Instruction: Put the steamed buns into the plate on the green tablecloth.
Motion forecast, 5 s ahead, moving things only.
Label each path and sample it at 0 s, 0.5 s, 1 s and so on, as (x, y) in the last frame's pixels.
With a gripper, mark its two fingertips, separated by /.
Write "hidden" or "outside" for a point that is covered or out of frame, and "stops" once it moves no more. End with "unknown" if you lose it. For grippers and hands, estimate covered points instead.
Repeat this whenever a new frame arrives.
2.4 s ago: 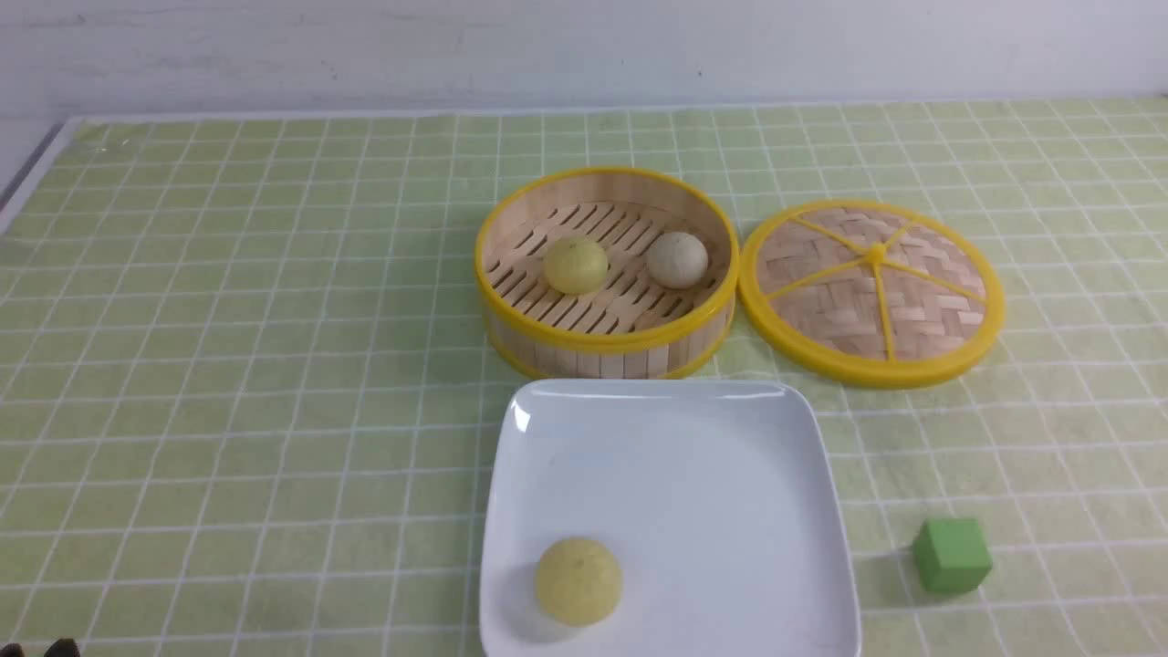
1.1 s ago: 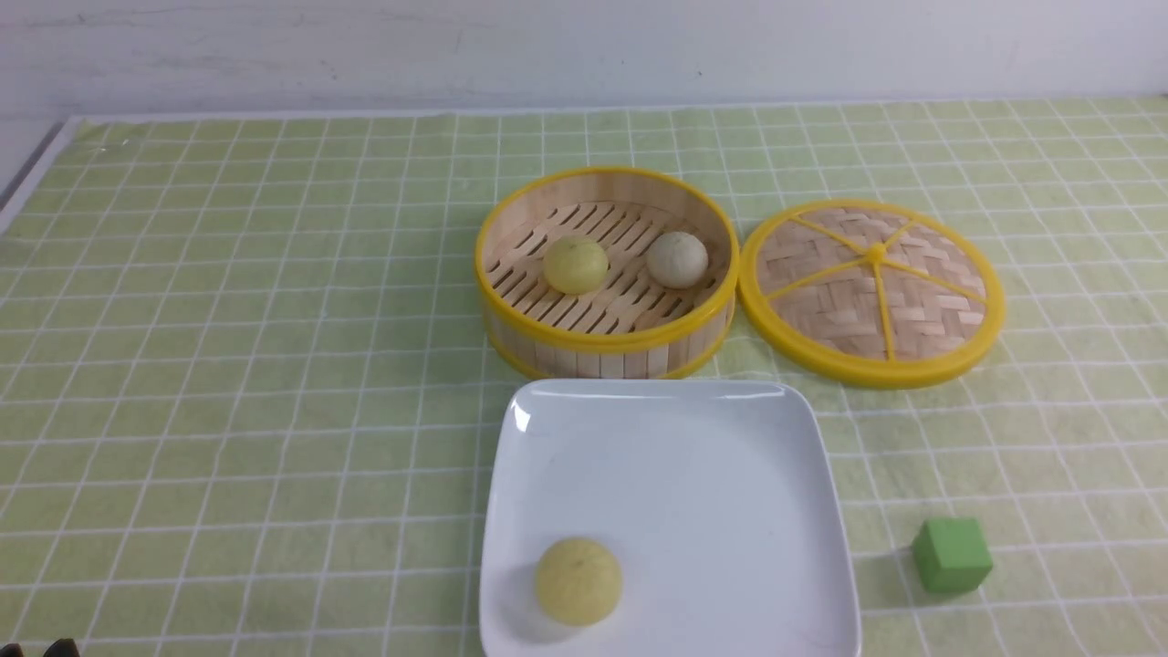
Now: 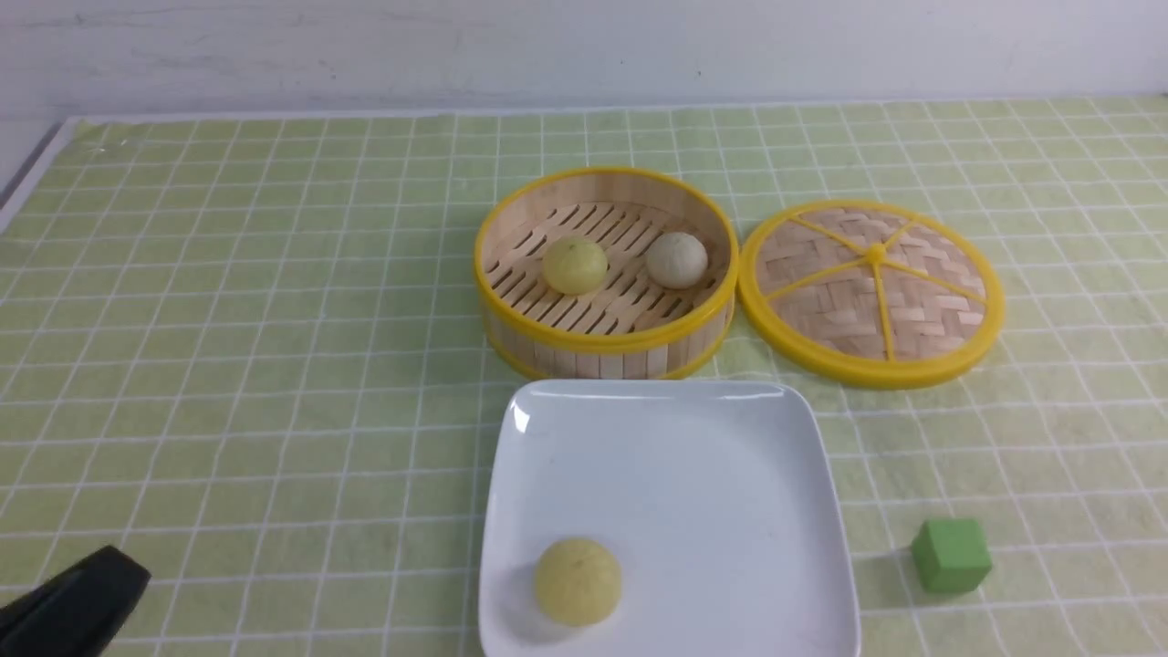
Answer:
white steamed bun: (677, 259) (677, 259) (677, 259) (712, 239) (746, 219) (775, 292) (752, 479) (746, 501) stops
robot's left gripper: (117, 582)/(123, 570) outside (143, 643)/(144, 642) (145, 624)/(149, 622) (149, 599)/(156, 596) (147, 593)/(157, 589) (129, 589)/(139, 585) (174, 549)/(183, 546) (341, 306)/(345, 304) (502, 208)/(559, 207) (537, 247)/(588, 268)
robot's right gripper: outside (1101, 622)/(1108, 621) (836, 350)/(850, 346) (661, 234)/(697, 214) (666, 258)/(685, 244) (764, 233)/(768, 231) (690, 494)/(735, 467) (872, 336)/(874, 335) (1126, 595)/(1127, 595) (1111, 608)/(1112, 607) (1102, 602)/(1104, 600)

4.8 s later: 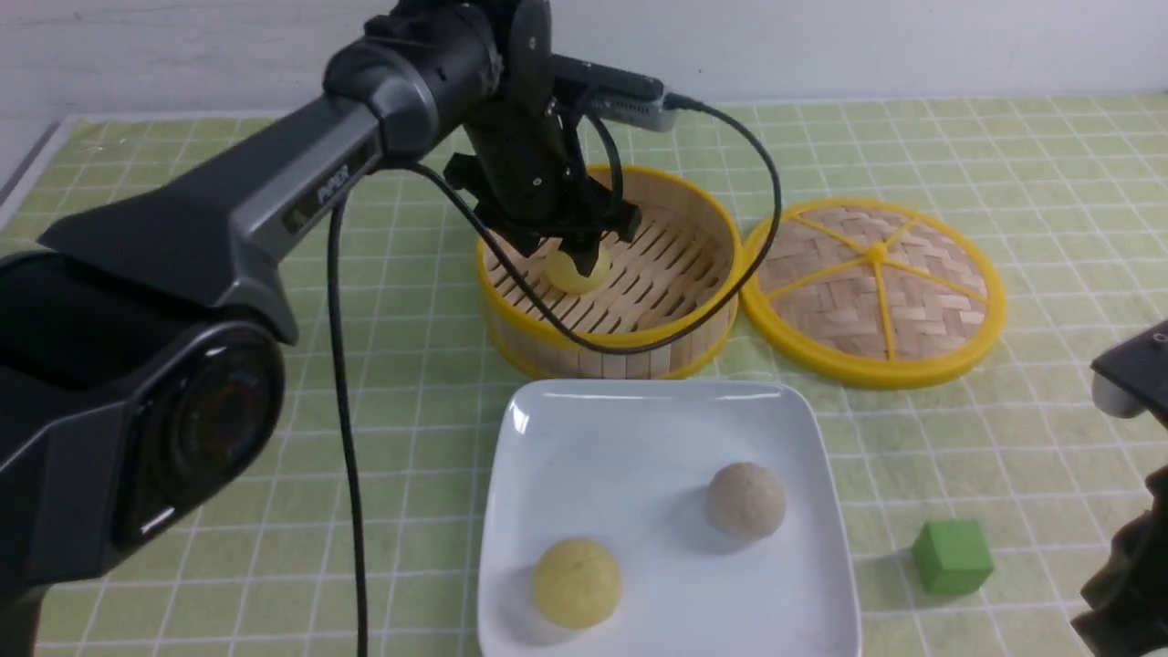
yellow steamed bun: (575, 265) (575, 268) (575, 309) (574, 406) (566, 487) (554, 499) stops
robot's left gripper: (538, 244)/(591, 261) (544, 276)/(590, 295) (540, 251)/(542, 252) (486, 451)/(491, 452) (533, 455)/(587, 458) (538, 432)/(580, 436) (541, 433)/(541, 433) (514, 388)/(515, 388) (347, 251)/(347, 251) (72, 220)/(74, 220) outside/(4, 354)
robot's right gripper: (1103, 602)/(1105, 600) (1100, 601)/(1104, 598) (1100, 602)/(1105, 599) (1106, 625)/(1114, 620) (1146, 623)/(1156, 616) outside outside outside outside outside outside

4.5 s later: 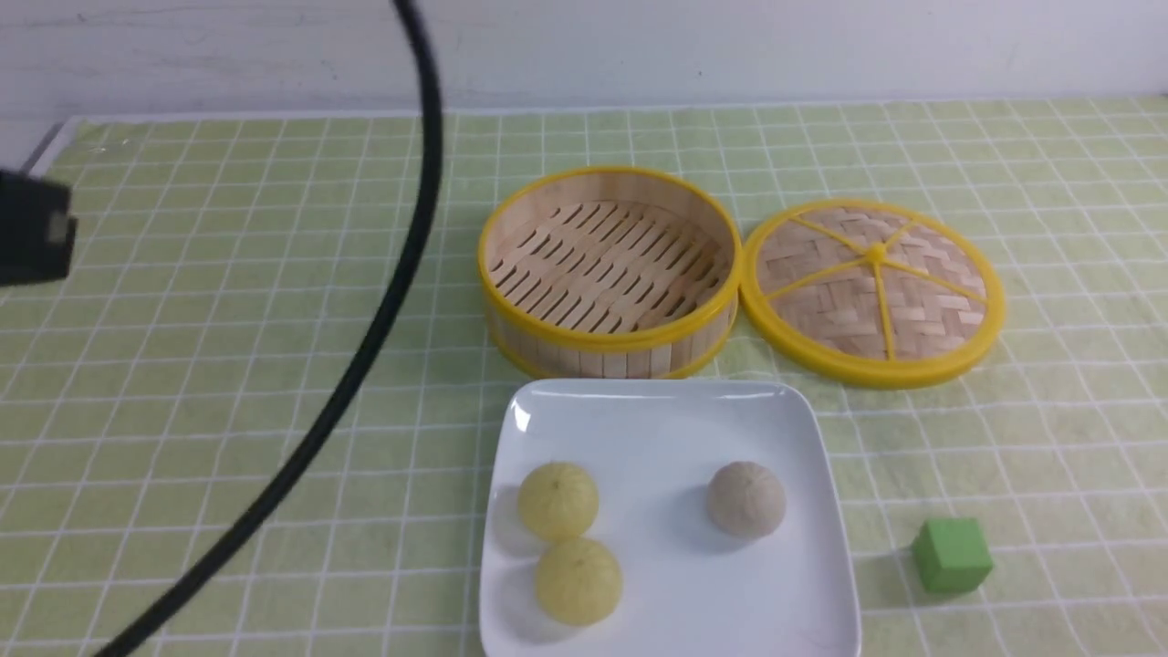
robot's left gripper: (53, 232)/(56, 232) outside/(4, 354) outside/(2, 354) outside outside outside (78, 442)/(84, 443) (91, 538)/(100, 539) outside outside outside

